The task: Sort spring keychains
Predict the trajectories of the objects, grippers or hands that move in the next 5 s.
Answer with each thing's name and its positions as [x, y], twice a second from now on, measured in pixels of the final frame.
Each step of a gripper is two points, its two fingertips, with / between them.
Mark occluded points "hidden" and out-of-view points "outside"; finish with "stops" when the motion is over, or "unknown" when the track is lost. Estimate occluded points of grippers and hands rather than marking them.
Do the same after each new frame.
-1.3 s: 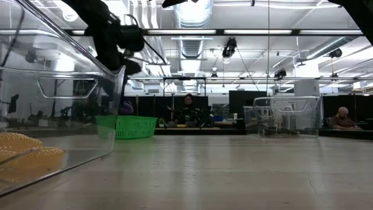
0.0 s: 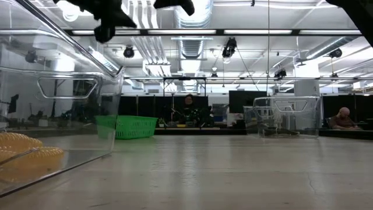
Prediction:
robot's left gripper: [135, 26]/[135, 26] outside outside [99, 2]/[99, 2] [92, 11]/[92, 11] [78, 7]/[78, 7] [95, 29]/[95, 29] [99, 52]/[99, 52] [99, 56]/[99, 56] stops
robot's right gripper: [154, 8]/[154, 8] outside outside outside [248, 8]/[248, 8] [269, 10]/[269, 10] [289, 23]/[289, 23] [291, 33]/[291, 33] [290, 38]/[290, 38] stops

